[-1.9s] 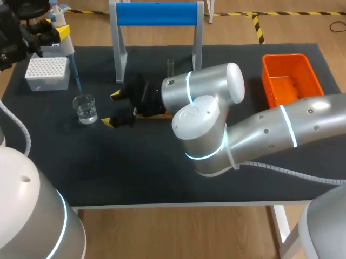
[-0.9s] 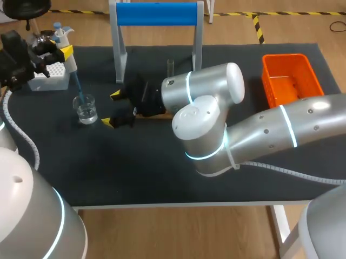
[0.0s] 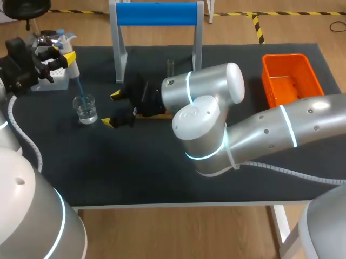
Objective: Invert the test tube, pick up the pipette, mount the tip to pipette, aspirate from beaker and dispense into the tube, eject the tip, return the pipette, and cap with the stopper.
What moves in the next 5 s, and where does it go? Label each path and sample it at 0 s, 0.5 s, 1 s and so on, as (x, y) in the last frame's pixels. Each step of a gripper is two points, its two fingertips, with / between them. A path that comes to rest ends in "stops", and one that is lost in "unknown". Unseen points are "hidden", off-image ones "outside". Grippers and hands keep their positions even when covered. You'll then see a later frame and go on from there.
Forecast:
robot's right gripper: (102, 121)/(109, 100) (102, 121)/(109, 100) (102, 121)/(109, 100) (102, 121)/(109, 100) (102, 121)/(109, 100) (102, 121)/(109, 100) (102, 120)/(109, 98) (103, 105)/(109, 80) (112, 77)/(115, 53) (115, 55)/(113, 35) (98, 31)/(97, 29)

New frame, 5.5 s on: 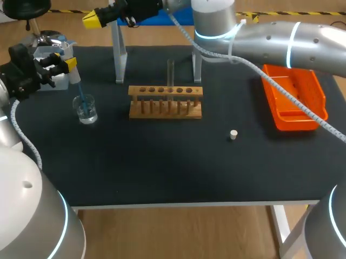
robot's right gripper: (82, 25)/(82, 25) (68, 30)/(68, 30) (59, 32)/(59, 32) (54, 33)/(54, 33) (53, 35)/(53, 35) (53, 37)/(53, 37) (53, 40)/(53, 40) (55, 45)/(55, 45) (55, 43)/(55, 43) (69, 33)/(60, 24) (111, 36)/(99, 21)

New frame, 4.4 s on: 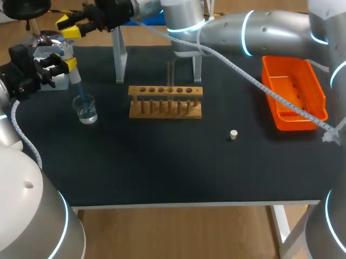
robot's right gripper: (63, 34)/(57, 27) (102, 35)/(90, 20) (146, 48)/(137, 34) (175, 56)/(169, 40) (183, 63)/(182, 45) (183, 75)/(181, 56) (177, 81)/(176, 62) (170, 81)/(169, 62) (164, 83)/(163, 63) (160, 84)/(160, 65) (159, 86)/(158, 66)

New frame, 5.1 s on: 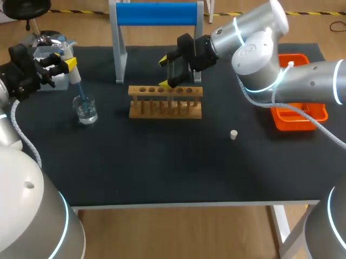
white pipette with blue tip: (73, 73) (73, 73) (73, 73) (72, 71) (71, 64) (76, 56) (86, 42) (102, 27) (121, 13) (144, 5) (157, 3)
robot's left gripper: (70, 55)/(75, 59) (70, 55)/(75, 59) (70, 55)/(75, 59) (70, 53)/(75, 57) (68, 46)/(73, 50) (74, 36)/(79, 41) (86, 21)/(90, 26) (101, 3)/(105, 7) outside outside outside

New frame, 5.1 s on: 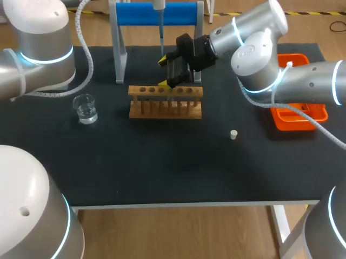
white pipette with blue tip: (159, 3) (167, 4) (168, 6) (169, 8) (167, 9) (166, 10) (168, 11) (167, 13) (165, 15) (167, 17) (169, 19)
robot's left gripper: outside outside outside outside outside outside outside outside outside outside outside/(176, 1)

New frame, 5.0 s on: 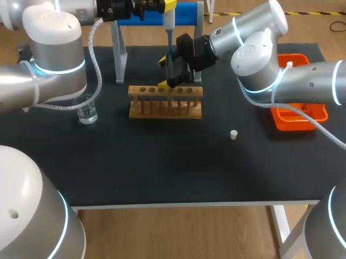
white pipette with blue tip: (169, 19) (169, 20) (169, 21) (170, 21) (170, 21) (170, 22) (169, 24) (169, 25) (169, 27) stops
robot's left gripper: outside/(176, 1) outside/(176, 3) outside/(176, 3) outside/(177, 4) outside/(177, 4) (174, 0)/(177, 5) (173, 2)/(176, 6) (174, 3)/(176, 8) (173, 5)/(176, 9) stops

